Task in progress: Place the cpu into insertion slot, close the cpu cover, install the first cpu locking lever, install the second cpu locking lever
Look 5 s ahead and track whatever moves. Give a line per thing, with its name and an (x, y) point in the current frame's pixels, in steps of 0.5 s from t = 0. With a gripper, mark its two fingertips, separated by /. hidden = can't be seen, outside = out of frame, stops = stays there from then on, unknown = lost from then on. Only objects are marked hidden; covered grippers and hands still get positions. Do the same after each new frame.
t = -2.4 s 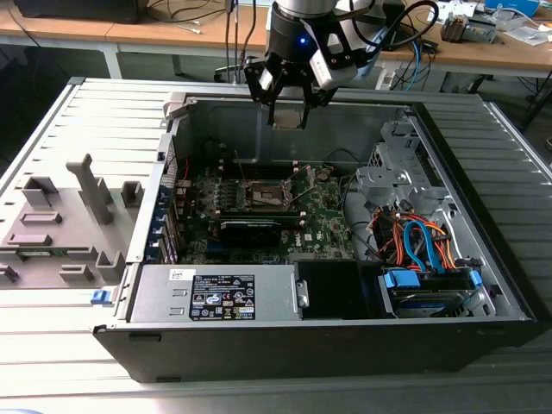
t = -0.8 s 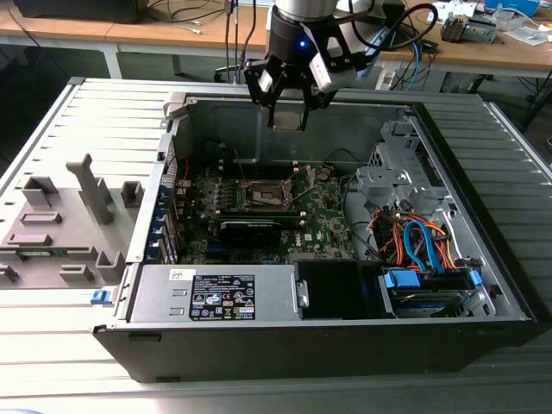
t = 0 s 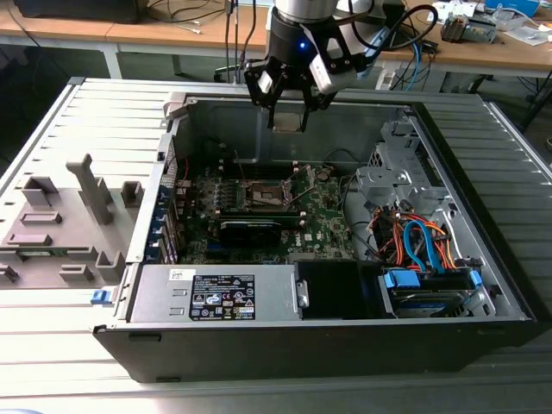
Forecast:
silver cpu chip: (286, 122) (286, 123) (286, 124) (286, 125) (286, 126) (286, 127) (286, 128) (286, 129) (286, 130) stops
gripper: (300, 127)/(272, 126) (300, 128)/(272, 126) (300, 129)/(272, 127) (300, 129)/(272, 128) (300, 130)/(272, 129) (300, 131)/(272, 130) (300, 132)/(272, 130) (300, 133)/(272, 131) (300, 134)/(272, 133) (300, 137)/(272, 136) (300, 140)/(272, 139)

